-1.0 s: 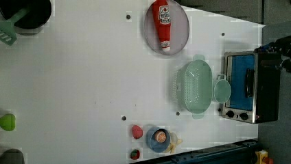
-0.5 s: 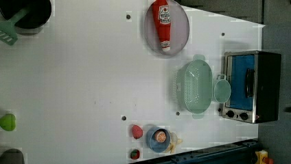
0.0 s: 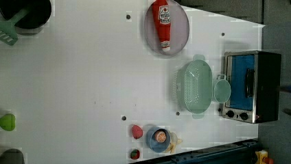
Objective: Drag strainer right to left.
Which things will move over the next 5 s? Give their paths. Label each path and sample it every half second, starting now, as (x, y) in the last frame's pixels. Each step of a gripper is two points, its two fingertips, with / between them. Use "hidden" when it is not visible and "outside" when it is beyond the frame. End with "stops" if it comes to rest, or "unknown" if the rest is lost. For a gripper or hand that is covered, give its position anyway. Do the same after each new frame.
green oval strainer: (194, 87) (194, 87) (194, 87) (194, 87) (193, 86) (188, 84) (175, 85) (155, 83) (144, 84) (134, 86) (123, 88)
black robot gripper: (277, 88)/(283, 111) (208, 91)/(217, 110) (189, 81)/(195, 100) (185, 79)/(186, 98) (185, 78)/(185, 99) (178, 76)/(179, 98) (163, 77)/(163, 99) (138, 75)/(139, 98) (127, 76)/(128, 100) (115, 78)/(117, 102) (102, 80)/(105, 104)

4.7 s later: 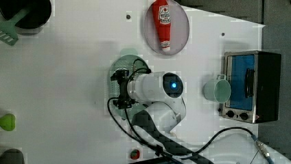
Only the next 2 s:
green oval strainer: (130, 87) (117, 89) (106, 91) stops
black robot gripper: (110, 78)/(113, 102) (95, 81)/(98, 105) (90, 83)/(95, 107) (133, 73)/(143, 97) (189, 50)/(199, 76)

